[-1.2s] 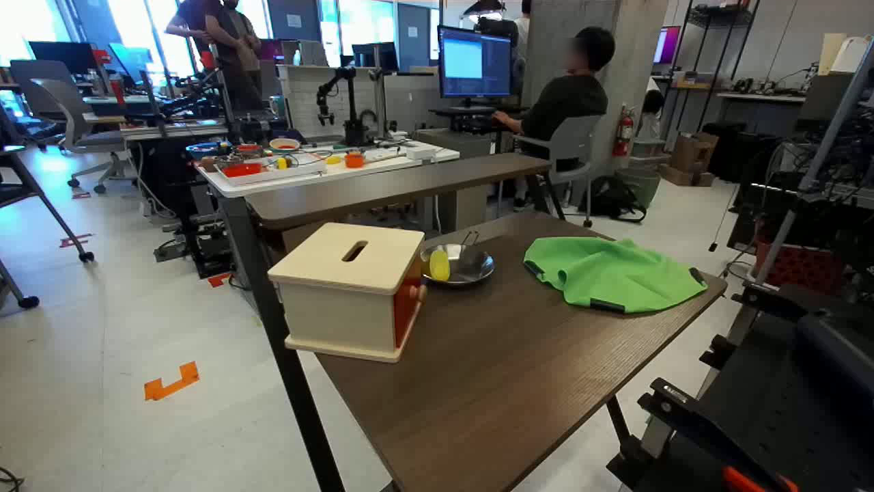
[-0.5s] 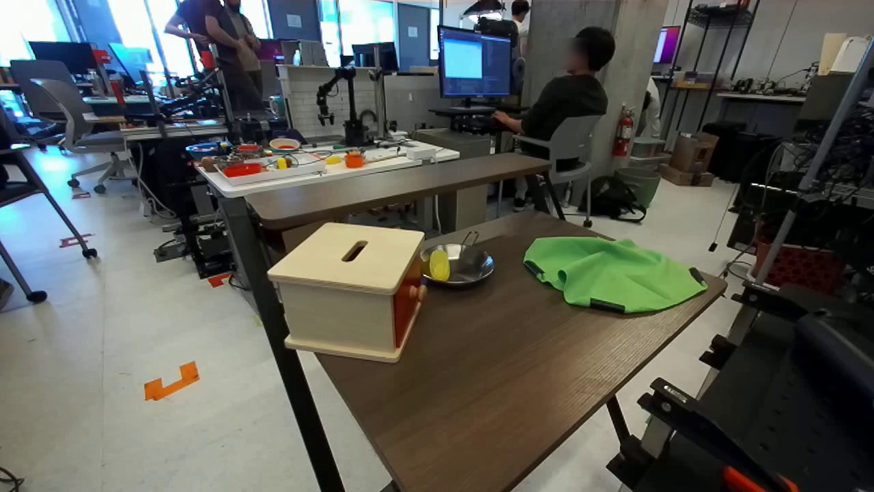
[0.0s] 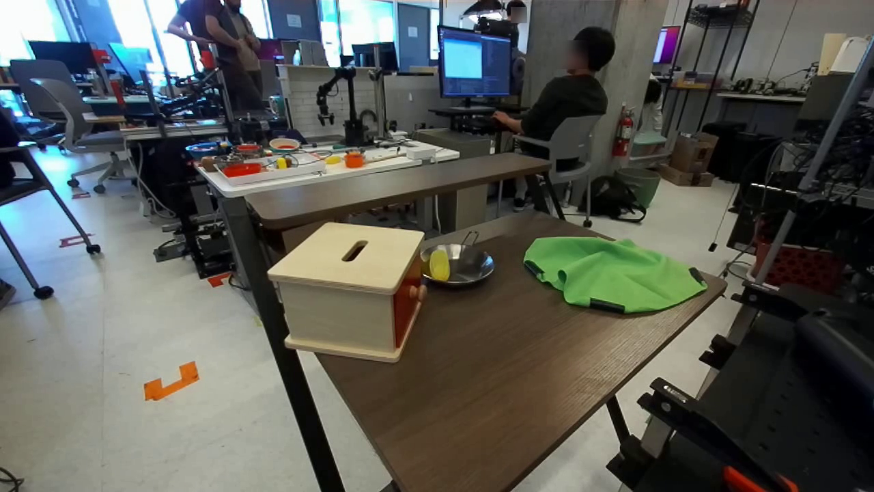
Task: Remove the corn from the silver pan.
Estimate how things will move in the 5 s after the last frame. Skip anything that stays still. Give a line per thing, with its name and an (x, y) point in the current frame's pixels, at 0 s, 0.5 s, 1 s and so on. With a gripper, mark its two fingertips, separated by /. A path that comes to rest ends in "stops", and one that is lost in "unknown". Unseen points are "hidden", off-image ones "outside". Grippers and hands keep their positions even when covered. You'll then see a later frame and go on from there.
yellow toy corn: (440, 264) (440, 264) (440, 264) (440, 264) (440, 264) (440, 264) (440, 264) (440, 264) (442, 260) (440, 233) (444, 217)
gripper: outside (565, 133)/(506, 130) (547, 217)/(490, 215) (523, 242)/(470, 239) (496, 239)/(445, 236) (481, 248)/(431, 244) (468, 264)/(435, 262) (467, 265)/(424, 262) (452, 270)/(434, 269) (447, 235)/(431, 234) (454, 220)/(438, 223)

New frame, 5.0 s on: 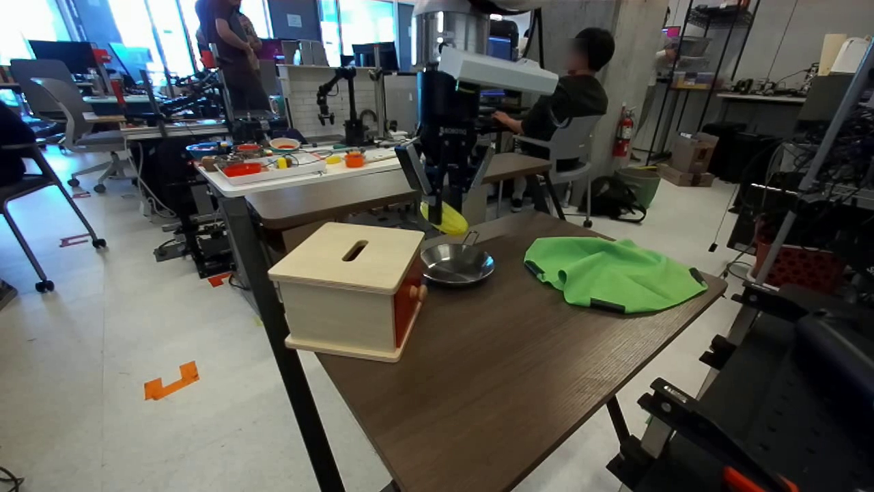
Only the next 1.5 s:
yellow toy corn: (444, 217) (511, 300) (549, 345) (546, 347)
gripper: (454, 220)/(438, 223) (517, 296)/(502, 306) (566, 348)/(549, 360) (557, 339)/(529, 353)

